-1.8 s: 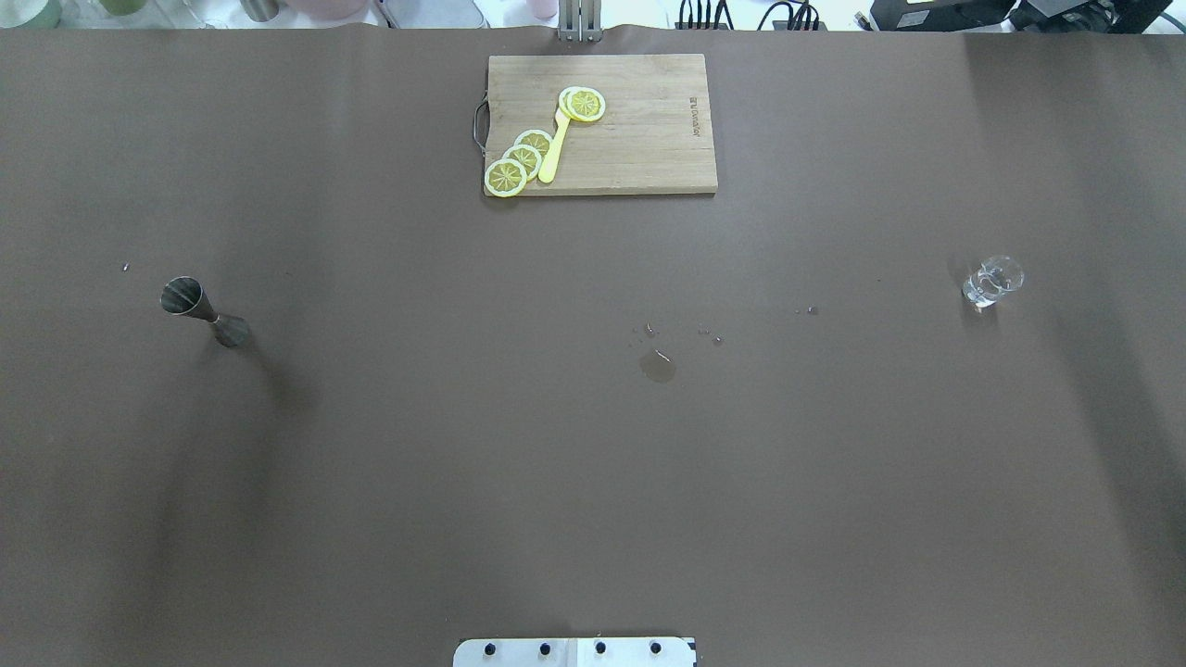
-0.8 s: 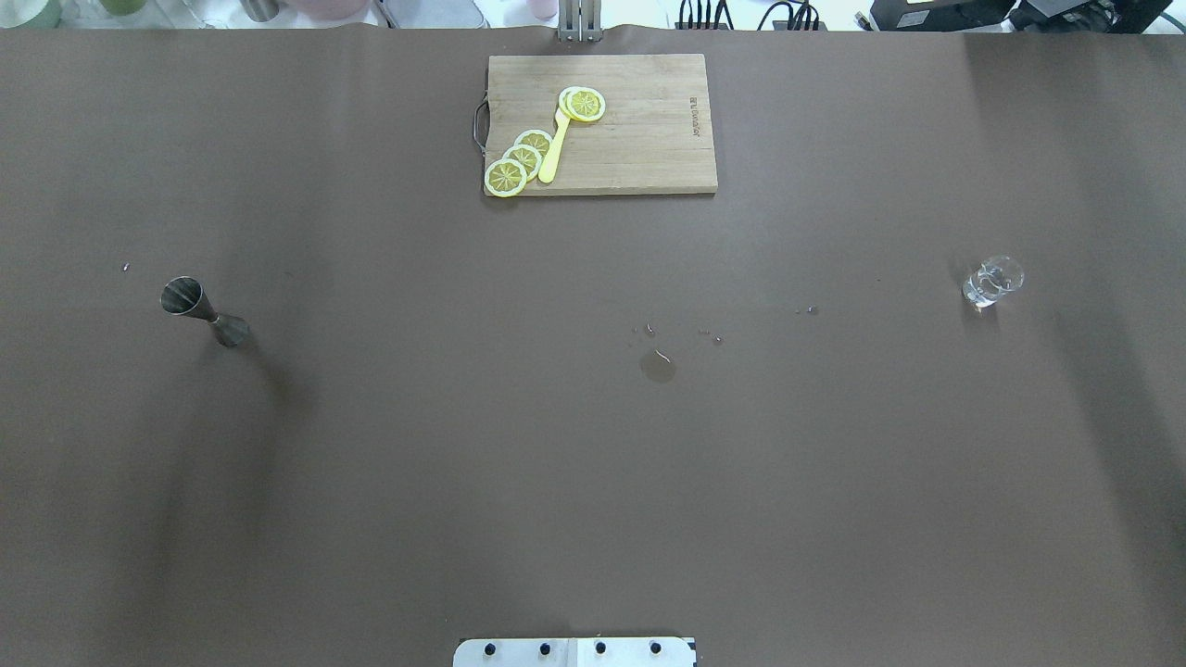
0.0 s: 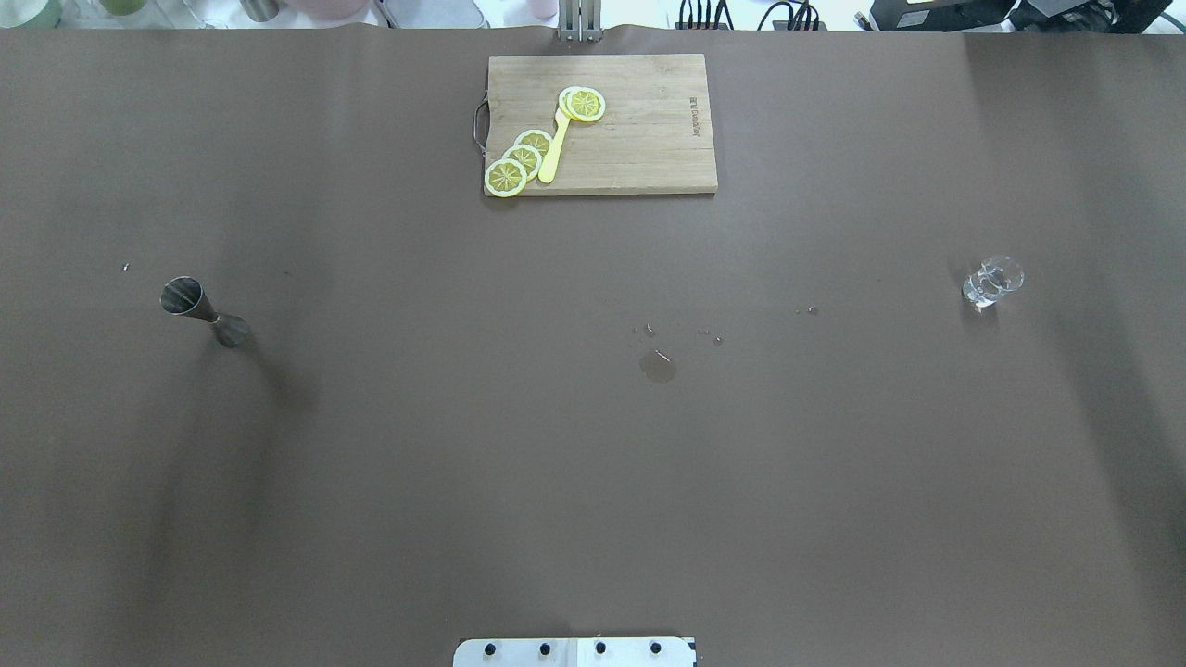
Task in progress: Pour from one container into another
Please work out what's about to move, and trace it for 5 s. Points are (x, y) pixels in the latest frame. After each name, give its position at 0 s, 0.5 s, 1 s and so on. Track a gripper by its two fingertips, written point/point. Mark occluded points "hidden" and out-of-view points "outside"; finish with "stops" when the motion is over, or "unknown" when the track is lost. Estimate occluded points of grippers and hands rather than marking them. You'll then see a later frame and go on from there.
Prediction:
robot's left gripper: outside outside outside outside outside outside outside outside outside/(17, 168) outside/(50, 196) (2, 204)/(88, 214)
robot's right gripper: outside outside outside outside outside outside (1161, 296)/outside (1081, 282)/(1124, 239) (1029, 269)/(1066, 227) (1006, 249)/(1043, 209) (1044, 281)/(1076, 237)

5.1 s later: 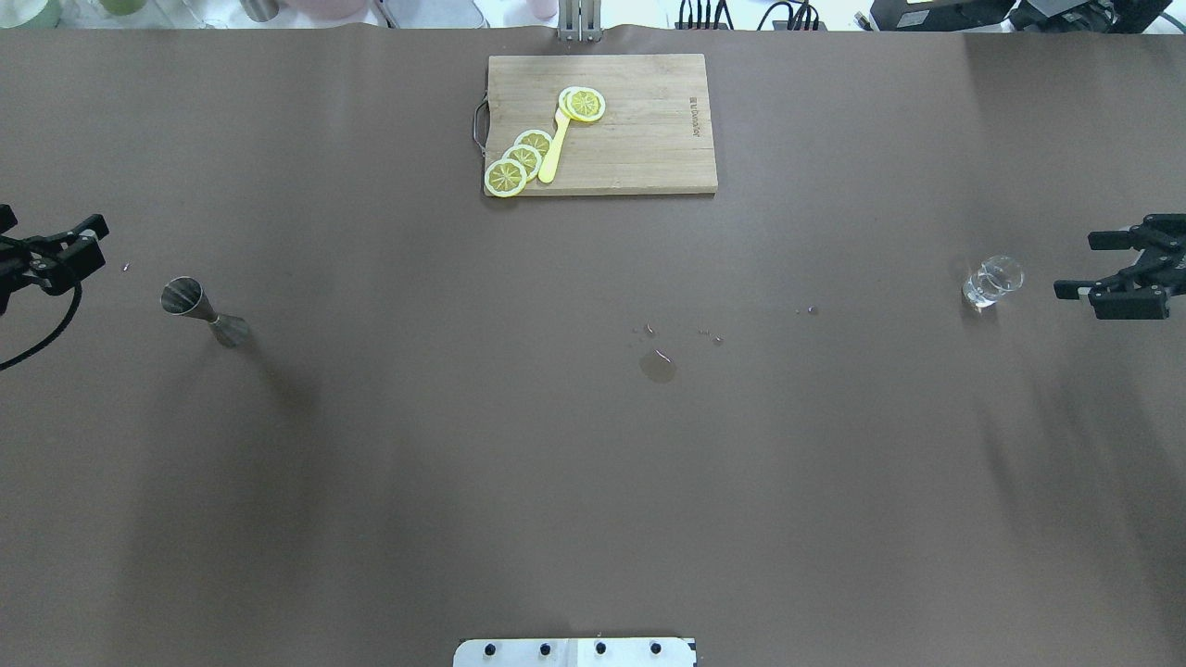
robot's left gripper: (16, 210)/(101, 220) (88, 231)/(166, 239) (133, 247)/(205, 254) (147, 268)/(216, 272) (159, 275)/(227, 278) (169, 282)/(235, 284) (168, 294)/(234, 295) (184, 302)/(246, 303) (194, 300)/(247, 302) (208, 297)/(237, 298) (215, 296)/(231, 296)
robot's right gripper: (1052, 287)/(1083, 242) (1056, 280)/(1088, 238) (1014, 288)/(1047, 246) (997, 298)/(1028, 255) (984, 292)/(1014, 250) (982, 291)/(1013, 249) (971, 302)/(1001, 261) (967, 312)/(995, 271) (964, 307)/(993, 268) (962, 305)/(989, 268) (962, 300)/(984, 272)

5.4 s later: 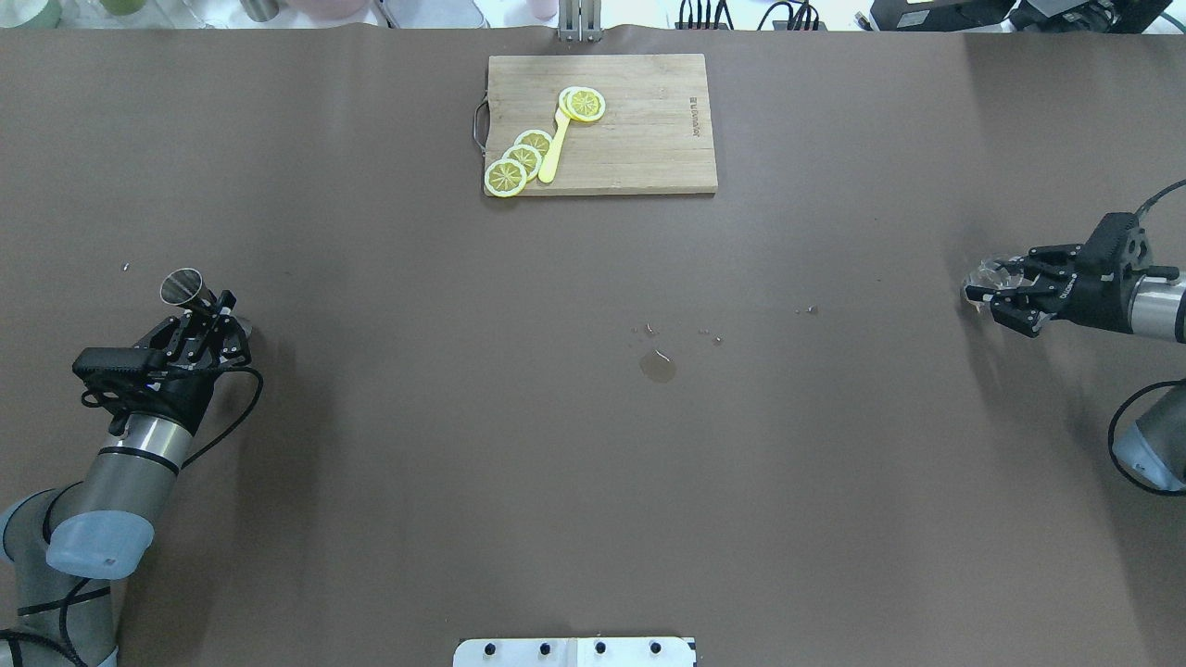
steel double-cone jigger: (204, 306) (208, 298) (212, 290) (228, 286) (268, 292) (325, 299) (408, 296) (472, 268) (520, 240) (567, 213) (602, 210)
small clear glass cup: (991, 282) (974, 255) (956, 228) (931, 202) (933, 192) (932, 182) (920, 179) (905, 183) (869, 182) (834, 180) (803, 182)
robot's left gripper: (217, 294)/(232, 294) (222, 287)/(237, 287) (228, 279)/(243, 279) (240, 273)/(255, 273) (288, 283)/(304, 287) (352, 298)/(366, 306) (420, 301)/(432, 313) (489, 269)/(497, 283) (546, 236)/(551, 250) (582, 213)/(584, 228) (606, 212)/(608, 226)
robot's right gripper: (964, 293)/(980, 270) (958, 282)/(974, 258) (925, 248)/(940, 224) (899, 228)/(913, 204) (909, 214)/(923, 189) (895, 203)/(909, 178) (894, 204)/(907, 178) (872, 211)/(885, 184) (831, 201)/(845, 175) (799, 207)/(811, 178) (772, 222)/(782, 190)

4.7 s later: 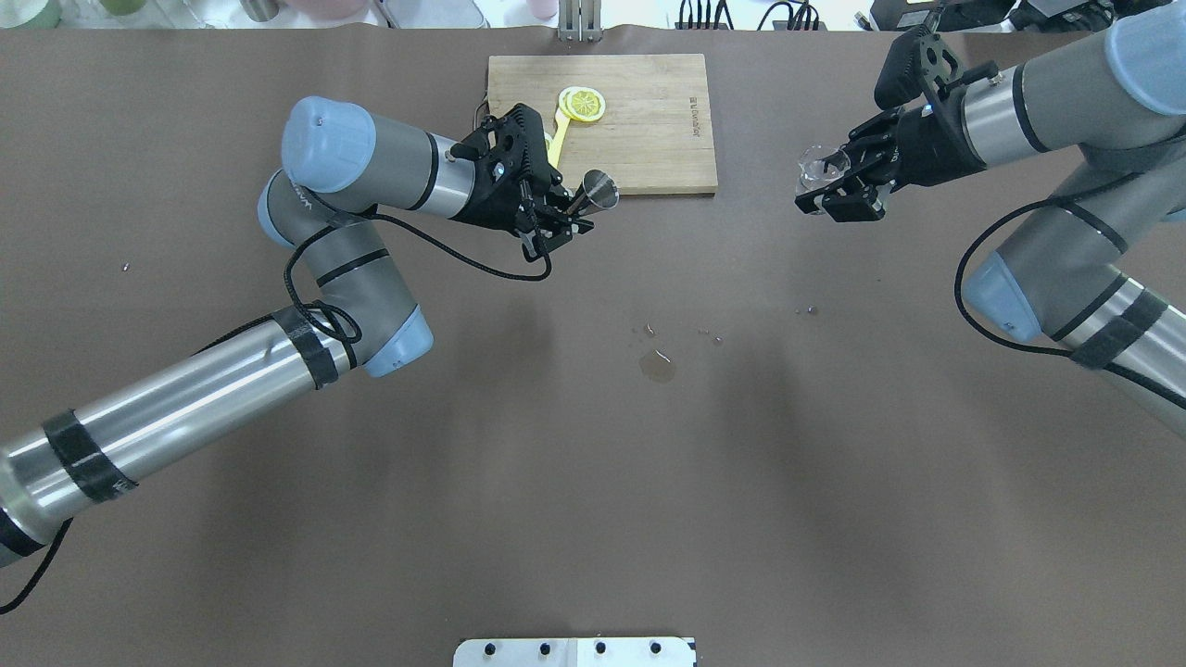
steel double-cone jigger: (586, 202) (612, 215) (638, 227) (663, 241) (679, 250) (686, 256) stops
small clear glass cup: (821, 180) (792, 184) (763, 189) (739, 192) (737, 202) (741, 215) (738, 231) (733, 236) (730, 232) (727, 228) (721, 226)
robot's left gripper: (593, 212)/(595, 227) (615, 211)/(617, 226) (636, 230)/(637, 244) (664, 251)/(666, 266) (681, 258)/(683, 272) (687, 263)/(689, 278) stops
robot's right gripper: (790, 211)/(801, 181) (763, 225)/(773, 192) (742, 231)/(751, 197) (724, 233)/(732, 199) (722, 246)/(730, 213) (734, 262)/(740, 227) (737, 282)/(740, 247) (732, 279)/(734, 244) (735, 274)/(736, 238) stops

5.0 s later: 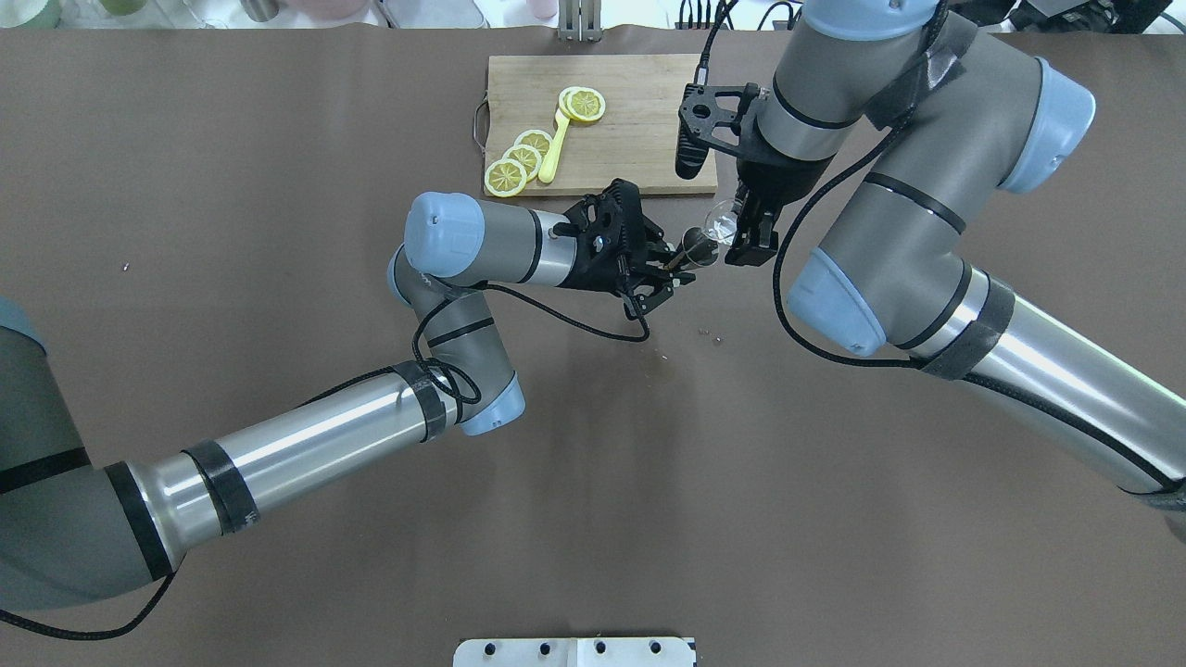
small clear glass cup: (721, 226) (720, 227) (719, 228) (721, 230) (721, 232) (721, 234) (720, 236) (718, 236) (723, 226) (736, 214) (775, 207)
robot's right gripper: (731, 267)/(732, 232) (729, 267)/(730, 232) (731, 269)/(731, 235) (735, 274)/(735, 239) (735, 276)/(734, 242) (739, 277)/(738, 242) (739, 277)/(736, 243) (737, 277)/(735, 243) (740, 269)/(737, 234) (747, 258)/(744, 222) (776, 245)/(774, 207)

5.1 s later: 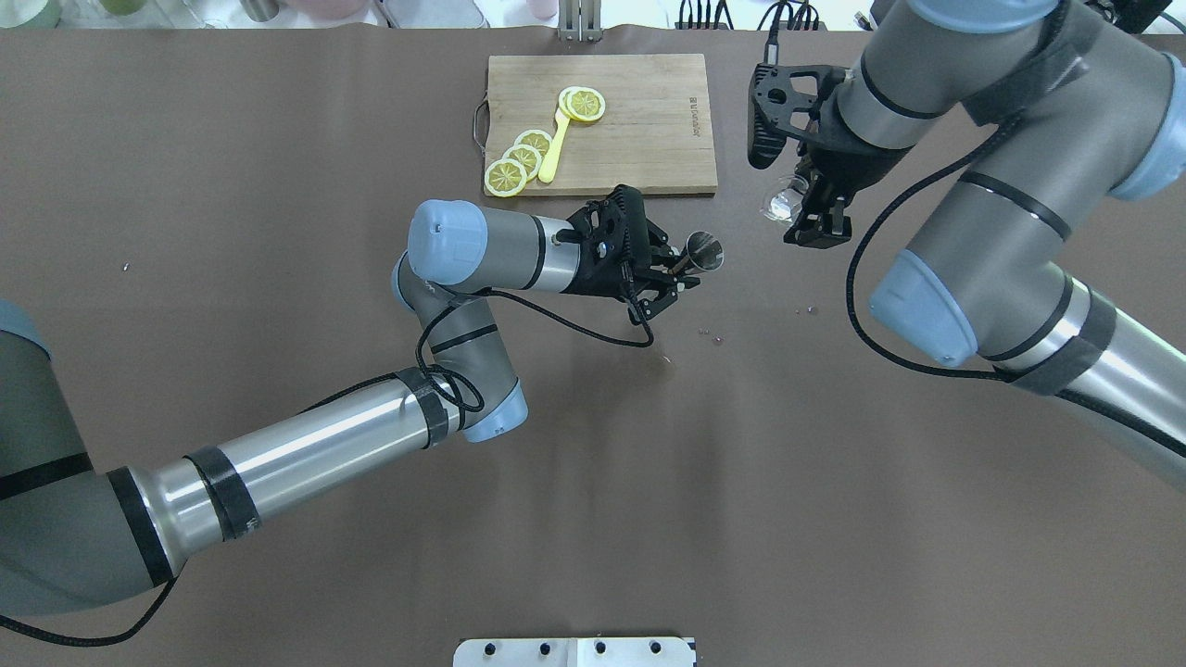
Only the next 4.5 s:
steel double-cone jigger: (693, 261) (690, 259) (658, 262) (602, 273) (527, 292) (427, 316) (320, 342) (236, 337) (179, 330) (164, 333)
small clear glass cup: (784, 206) (876, 192) (976, 208) (1051, 222) (1085, 239) (1093, 241) (1094, 245) (1076, 246) (1057, 252) (1047, 260)
robot's left gripper: (695, 267)/(697, 283) (692, 264)/(695, 280) (667, 266)/(670, 281) (612, 275)/(614, 291) (545, 292)/(548, 308) (452, 312)/(456, 329) (352, 337)/(359, 353) (263, 328)/(275, 341) (201, 315)/(217, 324) (179, 319)/(196, 324)
robot's right gripper: (787, 245)/(786, 206) (871, 231)/(874, 193) (952, 241)/(963, 207) (1025, 249)/(1040, 217) (1054, 257)/(1072, 228) (1062, 254)/(1082, 226) (1065, 256)/(1085, 230) (1046, 255)/(1065, 232) (1026, 265)/(1045, 244) (1017, 273)/(1036, 251)

